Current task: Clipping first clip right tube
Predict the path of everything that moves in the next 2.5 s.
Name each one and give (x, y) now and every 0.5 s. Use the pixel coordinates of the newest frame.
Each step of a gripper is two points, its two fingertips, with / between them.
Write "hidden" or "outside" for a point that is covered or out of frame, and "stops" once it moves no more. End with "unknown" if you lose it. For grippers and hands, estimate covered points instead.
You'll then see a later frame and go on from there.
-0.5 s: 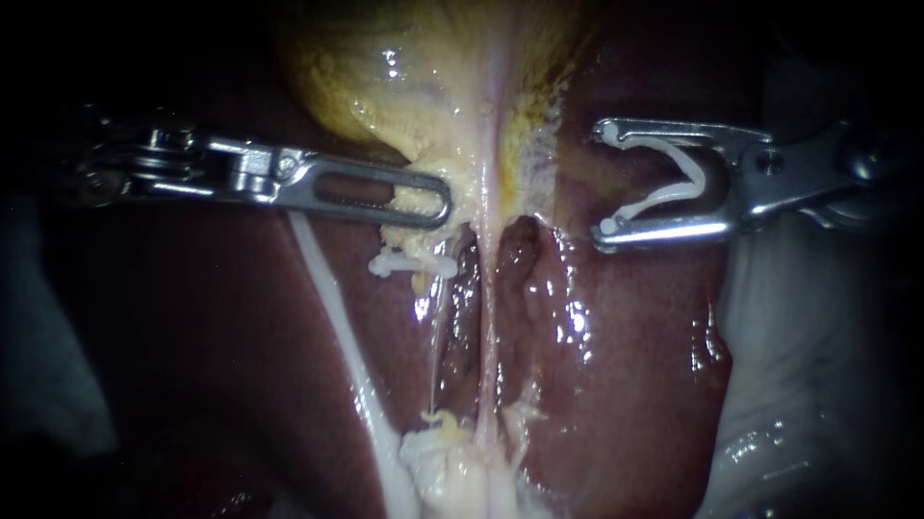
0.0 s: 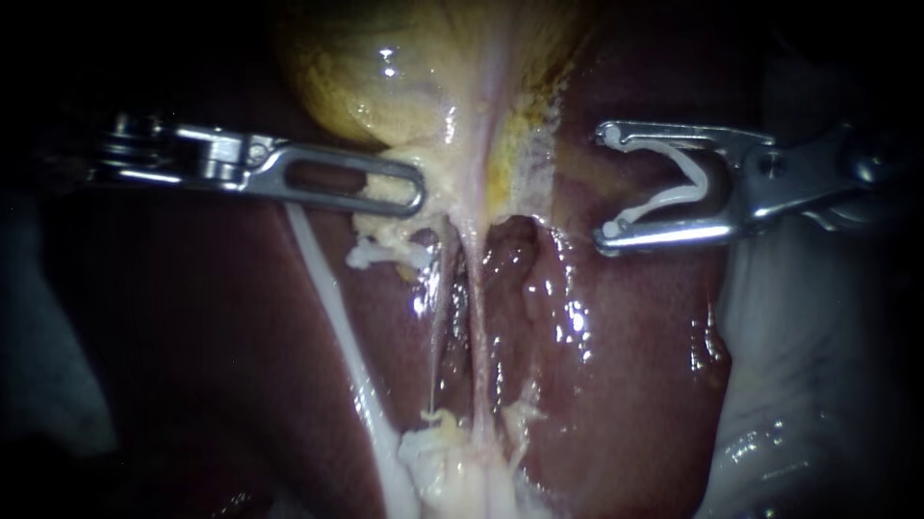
white surgical clip: (658, 183) (654, 187) (566, 296) (497, 365) (478, 404) (446, 418)
left gripper: (426, 190)/(420, 198) (375, 161)/(371, 170) stops
right gripper: (599, 134)/(599, 245) (593, 140)/(593, 251) (515, 257)/(513, 349) (453, 330)/(446, 411) (429, 371)/(432, 451) (400, 389)/(403, 464)

